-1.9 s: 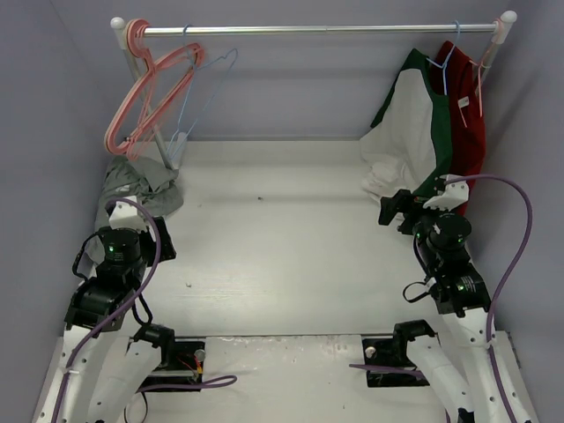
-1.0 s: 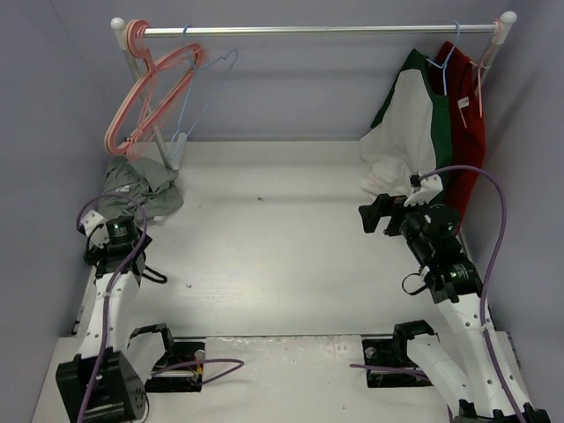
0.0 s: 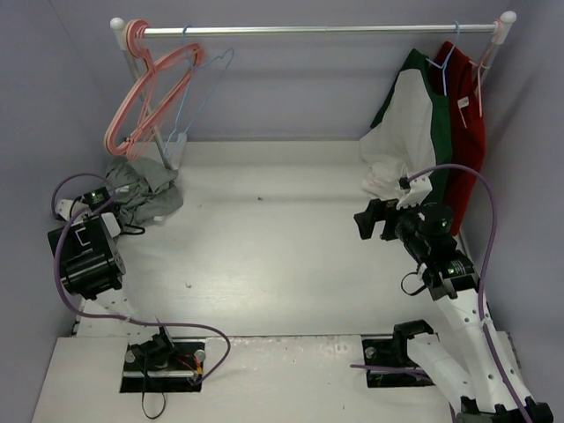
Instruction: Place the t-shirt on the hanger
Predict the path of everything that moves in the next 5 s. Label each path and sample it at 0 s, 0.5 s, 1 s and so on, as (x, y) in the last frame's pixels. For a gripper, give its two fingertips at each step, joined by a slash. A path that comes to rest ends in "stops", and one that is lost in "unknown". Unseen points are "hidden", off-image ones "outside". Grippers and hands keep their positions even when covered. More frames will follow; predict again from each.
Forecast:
gray t-shirt: (130, 203) (137, 212) (151, 226) (202, 220) (246, 245) (278, 275) (278, 275) (278, 275) (279, 275) (280, 273) (305, 184)
robot's left gripper: (101, 233)/(105, 216) (109, 241)/(110, 241) (160, 240)/(161, 239) (237, 189)/(238, 189) (244, 164)/(245, 164) (207, 244)/(227, 247) (269, 276)/(284, 286) (283, 291)/(296, 304) (290, 296)/(290, 296) (281, 254)/(281, 254) (224, 70)/(224, 70)
robot's right gripper: (356, 215)/(386, 209) (353, 215)/(382, 208) (343, 212)/(372, 204) (347, 193)/(378, 185) (358, 176)/(393, 165) (343, 204)/(368, 198) (340, 236)/(358, 237) (339, 243)/(355, 247) (338, 247)/(347, 250) (346, 213)/(346, 213) (373, 57)/(373, 57)

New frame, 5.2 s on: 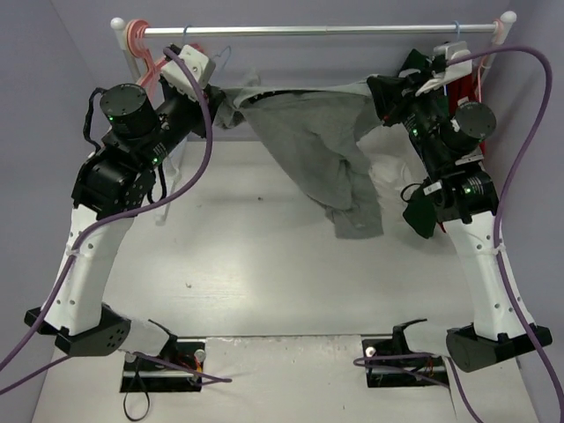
gray t-shirt: (317, 145) (301, 198) (290, 214) stops
robot's left gripper: (223, 92)/(223, 92) (244, 237)/(244, 237) (249, 224)/(257, 227) (230, 163)/(249, 167) (153, 92)/(176, 92) (179, 121)/(199, 122) (174, 113)/(194, 112) (170, 100)/(190, 97) (209, 113)/(229, 112) (210, 128)/(224, 129) (208, 124)/(215, 124)
robot's right gripper: (372, 77)/(372, 77) (352, 221)/(352, 221) (343, 231)/(349, 231) (347, 190)/(364, 189) (344, 195)/(363, 192) (344, 202)/(363, 197) stops

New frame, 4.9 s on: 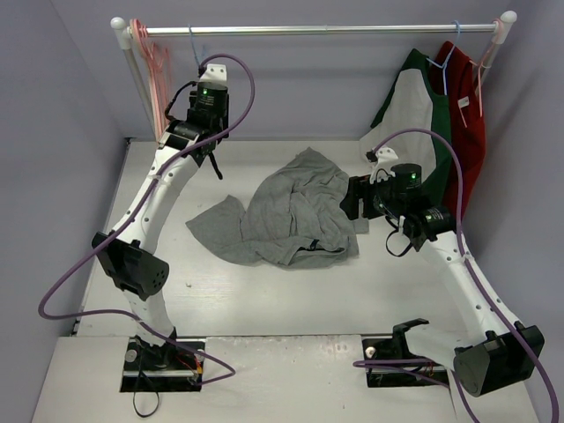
blue wire hanger: (204, 90) (203, 90) (205, 90) (208, 78) (213, 81) (235, 153) (246, 204) (243, 215) (242, 216) (243, 219) (250, 223)
robot's left gripper: (208, 124)/(216, 124) (206, 129)/(213, 130) (207, 137)/(209, 137) (205, 129)/(206, 129) (205, 130)/(205, 130) (211, 184)/(211, 184) (219, 248)/(220, 248) (217, 256)/(217, 256) (216, 256)/(216, 256) (215, 261)/(215, 261) (223, 260)/(223, 261)
robot's right gripper: (342, 204)/(361, 200) (342, 204)/(361, 200) (341, 205)/(360, 200) (341, 205)/(360, 200) (342, 204)/(361, 200) (345, 210)/(359, 207) (324, 241)/(339, 236) (320, 247)/(329, 243) (319, 240)/(319, 240) (302, 201)/(309, 197) (320, 204)/(330, 201)

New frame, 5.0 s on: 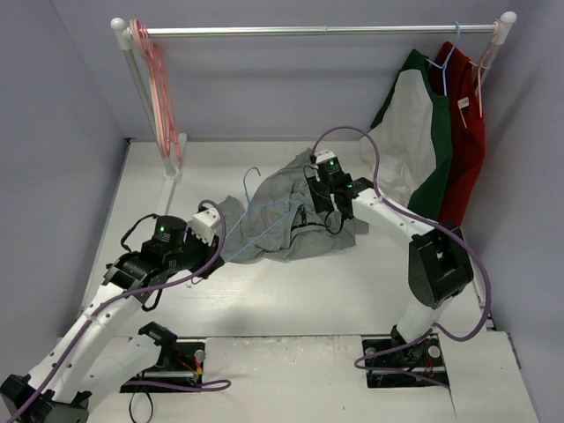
gray t-shirt: (291, 212) (291, 212) (291, 212) (291, 212) (292, 212) (293, 210) (296, 209) (300, 208) stops
blue wire hanger: (249, 223) (261, 226) (261, 226) (262, 226) (271, 226) (278, 224) (287, 214) (295, 186) (302, 180) (307, 182) (307, 185)
robot's left gripper: (223, 260)/(223, 261) (233, 261)/(233, 261) (233, 261)/(233, 261) (234, 260)/(235, 260) (241, 261)/(241, 261) (249, 257)/(249, 257) (258, 253)/(259, 253) (270, 221)/(270, 221) (288, 219)/(288, 219) (298, 221)/(298, 221) (296, 223)/(296, 224)
robot's right gripper: (320, 204)/(330, 201) (330, 215)/(338, 213) (326, 216)/(336, 215) (332, 218)/(332, 218) (329, 212)/(329, 212) (330, 200)/(330, 200) (328, 187)/(328, 187) (327, 153)/(327, 153) (305, 163)/(305, 163) (286, 174)/(290, 169) (310, 164)/(326, 150)

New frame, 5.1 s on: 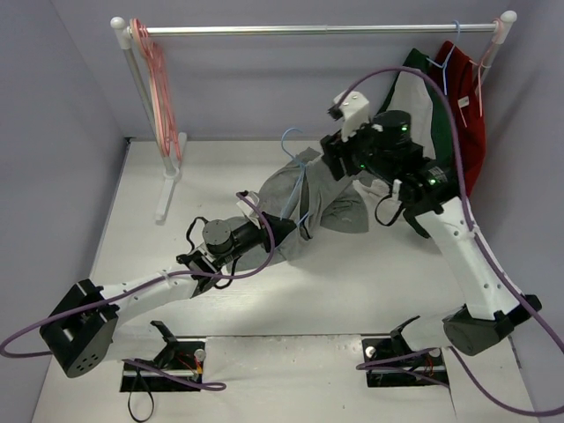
blue wire hanger: (308, 185) (308, 188) (311, 187) (316, 181) (321, 171) (317, 183) (318, 183) (320, 178) stops
robot's left gripper: (295, 223)/(296, 223) (294, 226)/(294, 226) (294, 223)/(295, 223) (270, 192)/(279, 200) (241, 146)/(264, 155) (204, 119)/(232, 124) (229, 166)/(254, 166) (271, 216)/(294, 217) (283, 222)/(305, 223) (291, 231)/(310, 232) (293, 235)/(303, 235)
robot's right gripper: (323, 157)/(340, 144) (330, 167)/(343, 150) (321, 172)/(329, 156) (329, 174)/(330, 172) (333, 165)/(334, 164) (334, 182)/(335, 181) (335, 182)/(336, 181) stops

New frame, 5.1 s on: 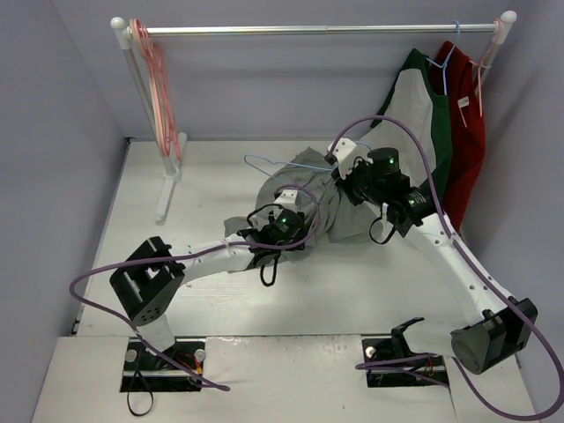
gray t-shirt: (307, 209) (307, 207) (304, 201) (307, 196) (310, 180) (307, 196) (308, 205) (308, 206) stops
blue wire hanger: (323, 180) (327, 183) (325, 183) (316, 170) (312, 145) (311, 173) (309, 183) (309, 188) (309, 190) (308, 196) (307, 199)
robot's left gripper: (291, 235)/(301, 235) (247, 193)/(253, 192) (236, 159)/(236, 159) (250, 158)/(250, 158) (239, 123)/(239, 123) (248, 138)/(248, 138) (264, 180)/(264, 180) (273, 172)/(280, 176) (240, 157)/(253, 167) (248, 177)/(256, 192) (253, 191)/(259, 206)
robot's right gripper: (340, 184)/(341, 182) (346, 187)/(347, 185) (348, 186)/(349, 185) (336, 178)/(337, 176) (331, 135)/(332, 133) (324, 174)/(324, 173) (324, 184)/(325, 182) (320, 188)/(321, 187) (321, 191)/(322, 189) (319, 196)/(320, 195) (319, 201)/(320, 199)

